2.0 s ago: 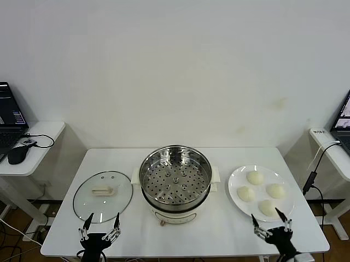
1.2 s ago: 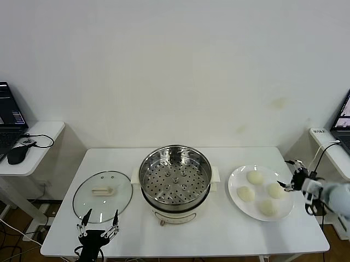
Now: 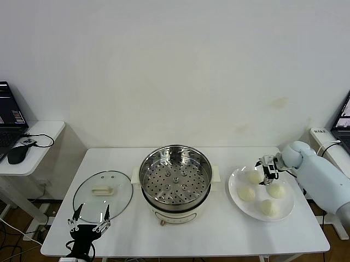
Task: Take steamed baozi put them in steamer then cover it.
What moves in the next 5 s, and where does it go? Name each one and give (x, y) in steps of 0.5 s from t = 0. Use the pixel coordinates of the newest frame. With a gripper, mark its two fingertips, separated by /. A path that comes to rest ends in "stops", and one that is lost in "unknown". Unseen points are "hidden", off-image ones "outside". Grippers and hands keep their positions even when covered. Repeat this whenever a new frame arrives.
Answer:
white baozi: (255, 177) (253, 177) (253, 174) (244, 148) (206, 134) (178, 149) (176, 154) (173, 160) stops
robot's left gripper: (82, 205)/(108, 206) (82, 204)/(108, 204) (82, 202)/(107, 203) (84, 199)/(109, 199) (79, 197)/(105, 197) (77, 196)/(103, 196) (77, 196)/(104, 195) (77, 195)/(104, 194) stops
robot's right gripper: (256, 167)/(259, 184) (254, 172)/(257, 184) (256, 163)/(259, 176) (237, 130)/(241, 144) (190, 131)/(199, 144) (170, 148)/(182, 157) (167, 158)/(181, 164) (168, 151)/(185, 160) (206, 140)/(220, 157) (249, 164)/(256, 185) (256, 180)/(261, 200)

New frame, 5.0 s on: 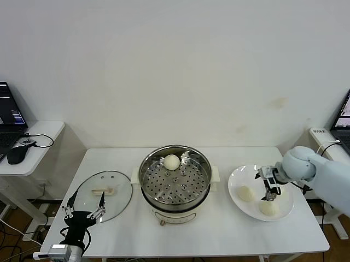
white baozi: (246, 193) (246, 193) (246, 193) (242, 174) (237, 154) (187, 155) (162, 165) (154, 175) (154, 176) stops
robot's right gripper: (256, 180)/(261, 200) (249, 184)/(253, 203) (246, 187)/(249, 202) (248, 178)/(251, 192) (230, 143)/(232, 159) (179, 145)/(181, 161) (158, 163)/(160, 178) (156, 168)/(158, 185) (181, 153)/(186, 173) (242, 160)/(249, 181) (273, 189)/(281, 210)

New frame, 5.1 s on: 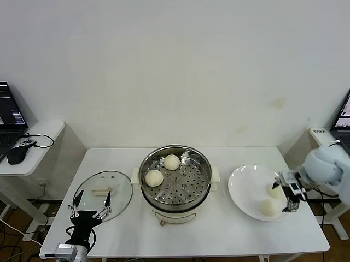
white baozi: (269, 207) (269, 207) (269, 207) (270, 200) (262, 179) (230, 153) (194, 161) (179, 182) (174, 192) stops
robot's left gripper: (83, 191)/(109, 192) (81, 191)/(107, 192) (80, 191)/(106, 192) (79, 191)/(105, 192) (79, 189)/(105, 190) (77, 188)/(103, 188) (71, 188)/(98, 188) (71, 188)/(98, 188) (70, 189)/(97, 188) (68, 186)/(96, 186) (73, 184)/(100, 185)
robot's right gripper: (275, 192)/(283, 214) (273, 196)/(280, 217) (268, 200)/(274, 218) (269, 200)/(273, 214) (263, 171)/(266, 185) (226, 137)/(231, 152) (186, 158)/(196, 172) (171, 180)/(185, 191) (168, 186)/(184, 196) (179, 162)/(196, 178) (237, 152)/(246, 173)

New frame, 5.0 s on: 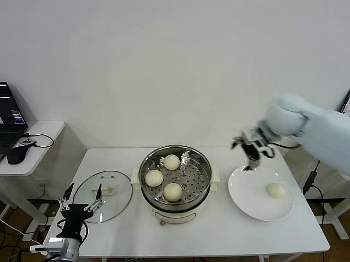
white baozi: (276, 191) (276, 191) (276, 191) (276, 190) (277, 188) (272, 170) (243, 158) (201, 154) (185, 165) (187, 172) (188, 172)
robot's right gripper: (237, 152)/(246, 173) (276, 173)/(281, 193) (283, 180)/(287, 199) (276, 181)/(279, 199) (275, 183)/(277, 196) (276, 167)/(277, 180) (241, 140)/(243, 154) (198, 145)/(200, 159) (185, 160)/(187, 174) (187, 165)/(190, 180) (189, 153)/(190, 173)

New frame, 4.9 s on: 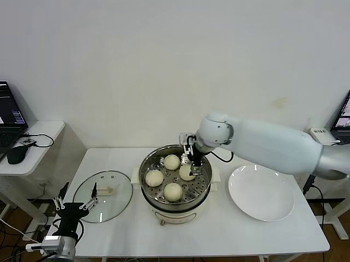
glass lid with cream handle: (103, 196) (103, 196) (103, 196) (103, 196) (103, 196) (103, 196) (103, 196) (102, 196) (98, 195) (86, 182) (98, 168)
robot's left gripper: (68, 183)/(95, 184) (68, 184)/(95, 185) (72, 183)/(97, 189) (80, 181)/(93, 193) (92, 181)/(96, 194) (100, 176)/(102, 190) (99, 173)/(102, 187) (99, 174)/(101, 183) (98, 177)/(98, 178) (85, 165)/(86, 167) (90, 147)/(91, 149)
robot's right gripper: (189, 156)/(191, 176) (199, 141)/(192, 162) (230, 128)/(212, 142) (303, 164)/(277, 168) (323, 183)/(295, 184) (324, 192)/(296, 193) (320, 195)/(292, 196) (313, 197)/(287, 198) (311, 196)/(285, 198) (305, 194)/(279, 196) (296, 195)/(271, 198)

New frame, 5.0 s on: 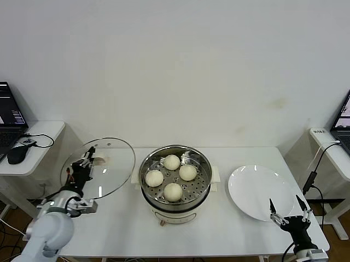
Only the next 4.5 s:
glass lid with cream handle: (98, 168) (128, 170) (145, 171) (158, 172) (170, 172) (175, 173) stops
robot's left gripper: (90, 147)/(91, 149) (125, 148)/(125, 150) (145, 149)/(146, 151) (162, 147)/(162, 148) (170, 150)/(170, 151) (174, 150)/(174, 152) (175, 151)/(175, 153) (176, 152)/(176, 154) (174, 150)/(175, 157) (166, 151)/(170, 167)
robot's right gripper: (296, 195)/(271, 198) (290, 198)/(266, 200) (280, 200)/(257, 204) (277, 203)/(254, 207) (275, 204)/(252, 208) (274, 204)/(251, 209) (273, 205)/(250, 209) stops

